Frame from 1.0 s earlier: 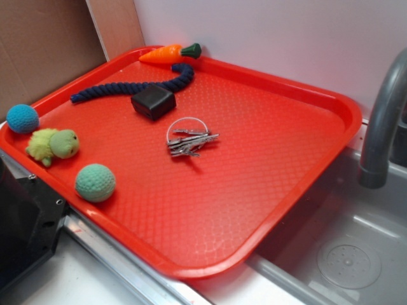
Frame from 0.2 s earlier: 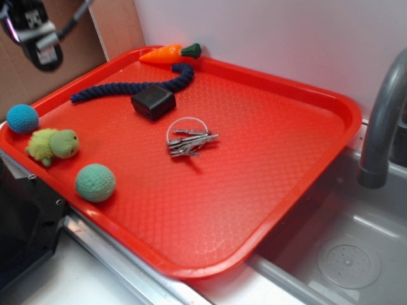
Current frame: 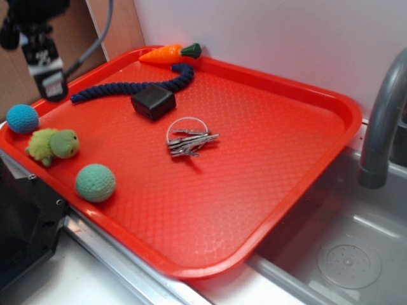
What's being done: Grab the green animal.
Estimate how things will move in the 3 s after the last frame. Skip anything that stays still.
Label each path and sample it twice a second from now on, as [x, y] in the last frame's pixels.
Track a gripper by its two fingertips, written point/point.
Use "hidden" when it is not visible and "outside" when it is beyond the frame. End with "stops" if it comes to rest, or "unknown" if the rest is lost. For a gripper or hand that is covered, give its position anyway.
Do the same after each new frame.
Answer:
green plush turtle: [53, 146] [53, 146] [53, 146] [54, 141] [53, 138] [34, 80] [56, 5]
robot's right gripper: [46, 66]/[61, 90] [55, 88]/[50, 120] [52, 125]/[57, 152] [68, 138]/[75, 162] [66, 144]/[72, 160] [49, 93]/[64, 104] [75, 12]/[100, 18]

